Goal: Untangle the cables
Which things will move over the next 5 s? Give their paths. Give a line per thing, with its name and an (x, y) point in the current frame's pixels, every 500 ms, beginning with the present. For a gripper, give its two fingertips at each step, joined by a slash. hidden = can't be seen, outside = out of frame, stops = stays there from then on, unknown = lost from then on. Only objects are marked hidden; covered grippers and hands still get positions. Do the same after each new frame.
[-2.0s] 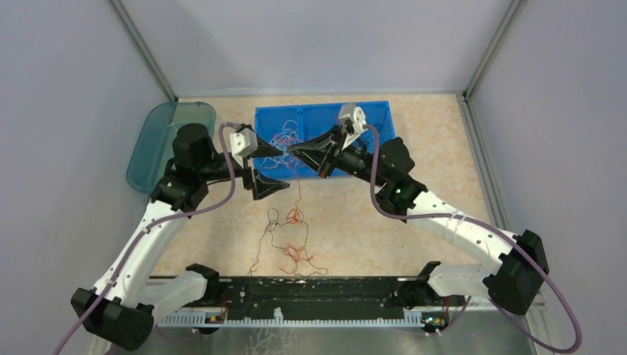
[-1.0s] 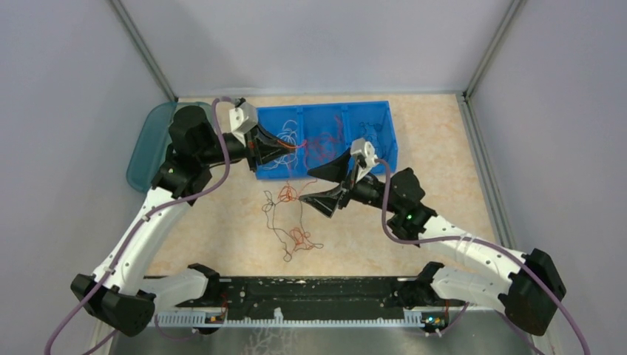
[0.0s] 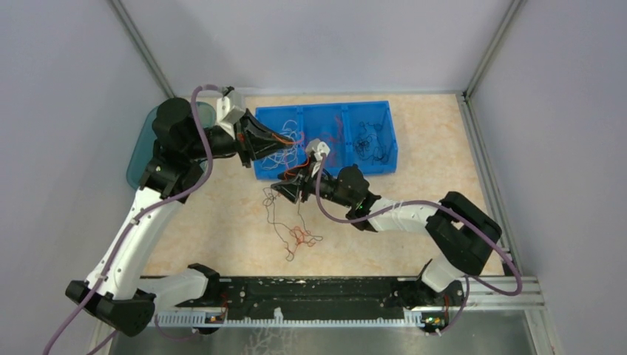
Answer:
long orange cable: (292, 168) (288, 159) (274, 139) (264, 151) (268, 164) (280, 166) (287, 153) (257, 132) (185, 120) (250, 120) (292, 126)
short orange cable: (302, 236) (316, 235) (296, 234) hidden (306, 227) (307, 224) (325, 223) (257, 186) (226, 188) stops
black cable: (286, 220) (302, 196) (302, 196) (280, 200) (281, 209) (297, 207) (316, 195) (314, 181) (327, 213) stops
robot's left gripper: (292, 143)/(292, 143) (275, 109)/(275, 109) (254, 73)/(254, 73) (266, 105)/(266, 105) (267, 110)/(267, 110) (266, 118)/(266, 118) (234, 102)/(234, 102) (180, 73)/(180, 73) (110, 40)/(110, 40) (188, 54)/(188, 54) (266, 76)/(266, 76)
robot's right gripper: (271, 184)/(277, 176) (288, 204)/(292, 199) (298, 218)/(301, 215) (291, 202)/(300, 184) (288, 197)/(288, 196) (309, 181)/(309, 181) (332, 178)/(332, 178) (345, 184)/(346, 183) (364, 193)/(364, 193) (347, 192)/(348, 192) (352, 189)/(353, 188)

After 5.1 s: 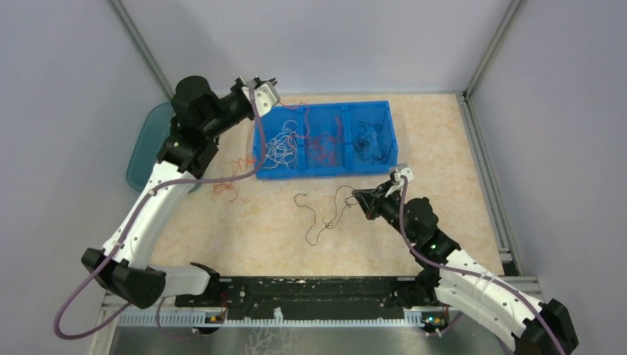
long orange cable: (299, 129) (317, 123) (326, 132) (331, 124) (328, 138) (325, 144) stops
black cable: (326, 213) (328, 214) (329, 214) (330, 213) (330, 211) (331, 209) (337, 194) (371, 129) (380, 98) (403, 94) (408, 94)
robot's left gripper: (276, 80)/(276, 80) (302, 71)/(302, 71) (322, 84)/(322, 84) (331, 54)/(331, 54) (327, 90)/(327, 90) (317, 96)/(325, 116) (307, 110)/(313, 138) (260, 120)/(270, 148) (215, 151)/(227, 172) (214, 169)/(226, 189) (211, 169)/(224, 189)
robot's right gripper: (354, 190)/(354, 190) (358, 192)/(358, 192) (360, 193)/(361, 192) (362, 192)/(362, 192) (363, 191)/(364, 191) (363, 190)/(364, 190) (358, 170)/(358, 170) (374, 101)/(374, 101) (397, 71)/(397, 71) (429, 60)/(429, 60) (444, 56)/(445, 56)

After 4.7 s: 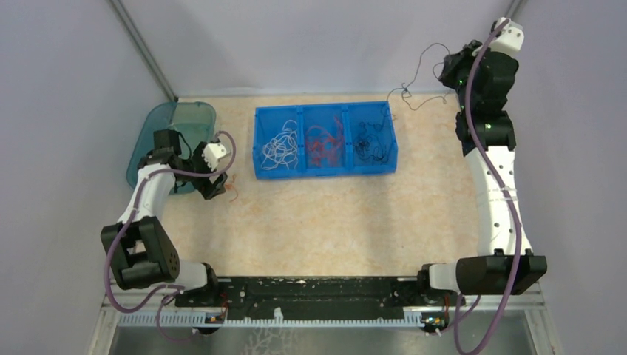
black cable: (413, 92) (404, 96) (384, 111) (370, 124) (370, 137) stops
robot's right gripper: (446, 57)/(446, 57) (435, 64)/(435, 64) (401, 82)/(401, 82) (377, 97)/(377, 97) (395, 114)/(395, 114) (379, 130)/(379, 130) (365, 133)/(370, 132) (364, 97)/(379, 96) (319, 137)/(339, 125) (334, 135)/(340, 132) (365, 120)/(365, 120)

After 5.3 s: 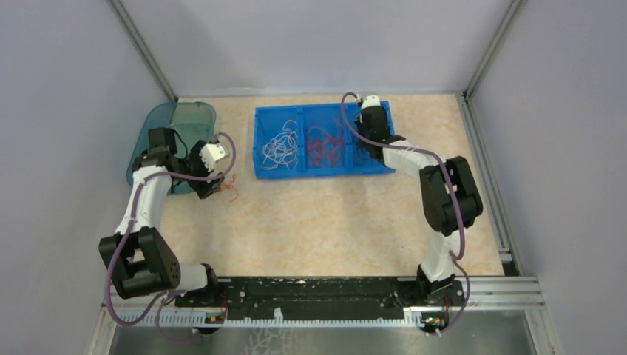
short orange cable: (226, 188) (226, 188) (229, 189) (237, 183) (273, 150) (323, 138) (322, 145) (321, 151) stops
robot's left gripper: (209, 167)/(220, 188) (215, 174)/(225, 193) (230, 184)/(234, 194) (231, 188)/(231, 188) (280, 148)/(280, 148) (331, 131)/(331, 131) (325, 125)/(334, 142) (286, 97)/(303, 115) (249, 128)/(268, 139) (216, 146)/(239, 154) (225, 178)/(247, 185)
robot's right gripper: (364, 136)/(368, 135) (355, 121)/(375, 118) (353, 138)/(381, 134) (358, 138)/(383, 136) (367, 132)/(392, 133) (379, 136)/(403, 141) (382, 124)/(400, 129) (372, 121)/(375, 122) (370, 120)/(384, 123) (405, 129)/(435, 137) (427, 176)/(455, 188)

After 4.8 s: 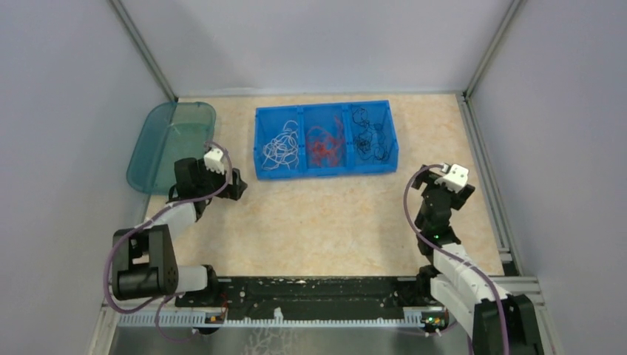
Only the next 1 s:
robot's left gripper: (225, 177)/(246, 184) (222, 174)/(245, 179) (221, 164)/(246, 168)
robot's right gripper: (429, 170)/(458, 183) (422, 174)/(450, 185) (411, 169)/(440, 175)

